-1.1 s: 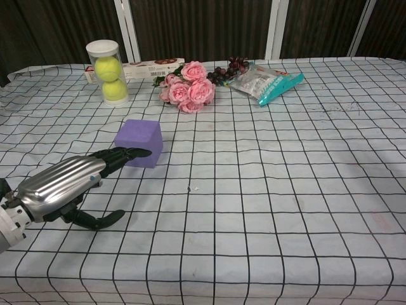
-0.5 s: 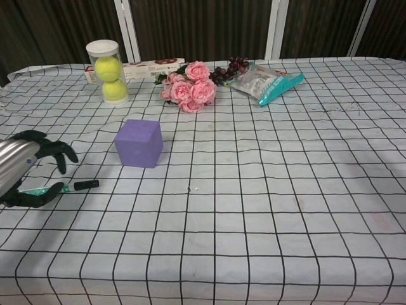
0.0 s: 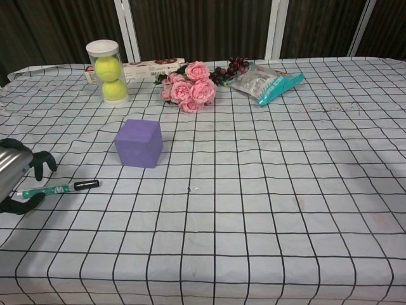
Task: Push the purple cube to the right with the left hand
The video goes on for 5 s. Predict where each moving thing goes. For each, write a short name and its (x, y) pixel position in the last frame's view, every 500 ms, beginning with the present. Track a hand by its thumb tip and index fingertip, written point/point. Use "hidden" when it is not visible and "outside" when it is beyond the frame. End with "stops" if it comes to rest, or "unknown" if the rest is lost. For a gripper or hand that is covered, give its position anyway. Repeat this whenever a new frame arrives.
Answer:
purple cube: (139, 144) (139, 144) (139, 144) (139, 144) (139, 144) (140, 144) (152, 145) (186, 147) (202, 147) (206, 147) (206, 147)
green marker with black cap: (59, 189) (59, 189) (60, 185) (49, 158) (43, 127) (76, 133) (100, 138) (133, 145) (132, 144) (100, 146) (60, 181)
five-fingered robot hand: (43, 194)/(39, 180) (48, 196)/(41, 185) (51, 192)/(43, 181) (41, 164)/(32, 154) (37, 133)/(28, 122) (70, 138)/(63, 128) (93, 144)/(87, 133) (126, 150)/(119, 140) (123, 151)/(115, 141) (92, 153)/(83, 143) (50, 189)/(43, 176)

